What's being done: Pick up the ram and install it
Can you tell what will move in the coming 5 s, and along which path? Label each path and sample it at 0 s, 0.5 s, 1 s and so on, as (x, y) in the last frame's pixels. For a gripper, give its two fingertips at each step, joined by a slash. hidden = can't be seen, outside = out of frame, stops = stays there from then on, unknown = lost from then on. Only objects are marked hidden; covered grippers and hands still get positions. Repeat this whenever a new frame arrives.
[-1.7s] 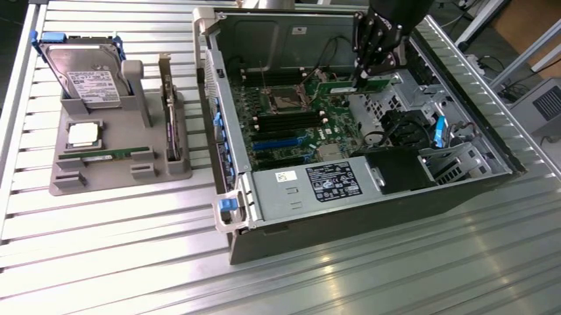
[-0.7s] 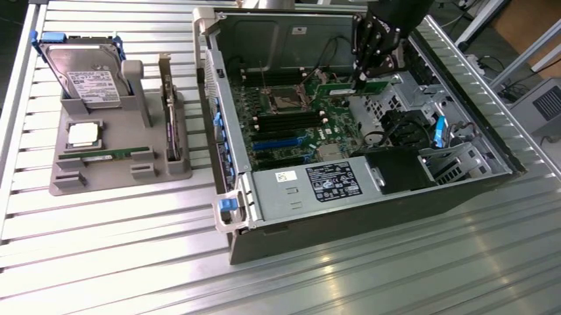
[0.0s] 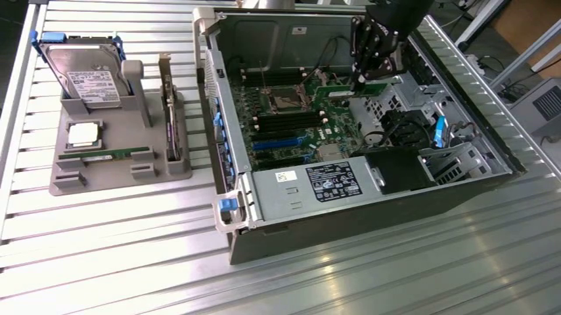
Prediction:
green RAM stick: (351, 91) (350, 92) (349, 93) (348, 94) (346, 95) (343, 95) (339, 95) (336, 95) (333, 94) stops
gripper: (315, 168)/(315, 168) (315, 169)/(315, 170) (314, 169)/(315, 170) (314, 171)/(314, 172) (311, 173)/(311, 174) (307, 174)/(307, 175) (303, 175)/(303, 175) (301, 174)/(301, 174) stops

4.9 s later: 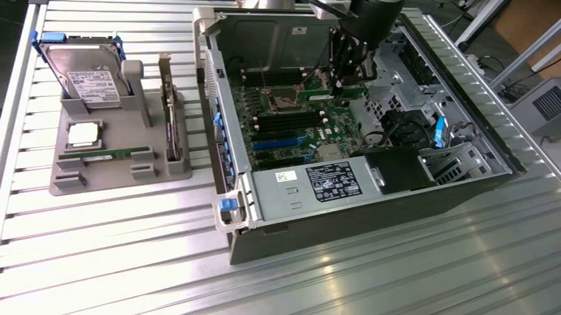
green RAM stick: (331, 94) (331, 95) (330, 96) (329, 97) (329, 98) (328, 99) (327, 101) (327, 102) stops

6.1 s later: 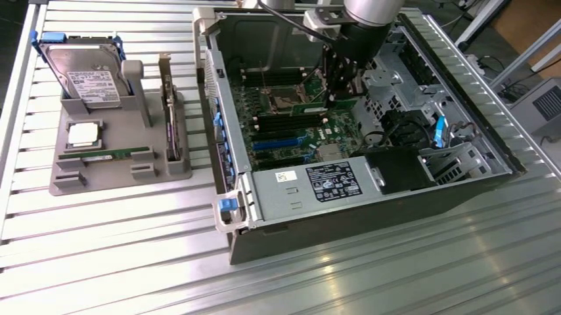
green RAM stick: (324, 108) (324, 109) (323, 110) (323, 110) (317, 111) (311, 112) (304, 113) (299, 114) (297, 115) stops
gripper: (293, 185)/(293, 186) (292, 186)/(293, 187) (292, 187)/(292, 188) (292, 188)/(292, 189) (289, 189)/(290, 189) (282, 190)/(282, 190) (271, 190)/(271, 191) (268, 191)/(268, 192) stops

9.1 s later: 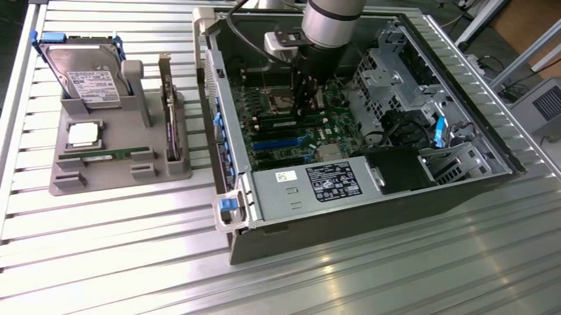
gripper: (263, 195)/(264, 199) (265, 192)/(265, 193) (276, 192)/(276, 192) (294, 192)/(294, 192) (302, 189)/(302, 189) (310, 186)/(310, 186) (315, 179)/(315, 179) (320, 175)/(320, 175) (321, 174)/(321, 174) (317, 174)/(317, 174) (300, 178)/(300, 178)

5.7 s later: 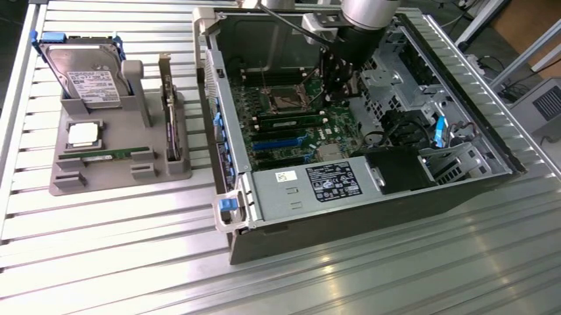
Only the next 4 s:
gripper: (292, 186)/(292, 186) (293, 190)/(293, 190) (291, 193)/(291, 193) (290, 195)/(290, 195) (289, 196)/(289, 196) (289, 197)/(289, 197) (287, 193)/(287, 193) (269, 194)/(269, 194) (255, 194)/(255, 194)

